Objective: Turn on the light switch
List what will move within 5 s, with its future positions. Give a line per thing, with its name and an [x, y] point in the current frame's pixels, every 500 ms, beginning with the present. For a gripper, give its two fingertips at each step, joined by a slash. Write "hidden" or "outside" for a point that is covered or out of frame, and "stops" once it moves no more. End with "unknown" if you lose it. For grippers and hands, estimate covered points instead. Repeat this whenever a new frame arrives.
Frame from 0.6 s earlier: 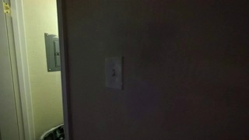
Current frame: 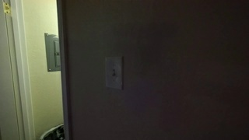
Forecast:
gripper: outside outside [11, 98]/[3, 90] [21, 95]/[12, 89] [35, 102]/[25, 95] [71, 99]/[56, 95] [100, 92]/[82, 91] [116, 87]/[103, 87] [120, 84]/[117, 84] [119, 84]/[118, 84] [119, 85]/[118, 85]

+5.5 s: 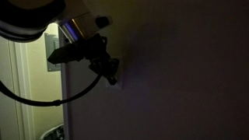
gripper: [115, 84]/[114, 84] [115, 79]/[114, 79] [116, 76]/[115, 76] [115, 81]/[114, 81] [111, 80]/[110, 81] [111, 79]/[110, 79] [112, 78]/[111, 78] [112, 71]/[111, 71] [110, 68]/[109, 68] [86, 92]/[85, 92] [50, 109]/[49, 108]

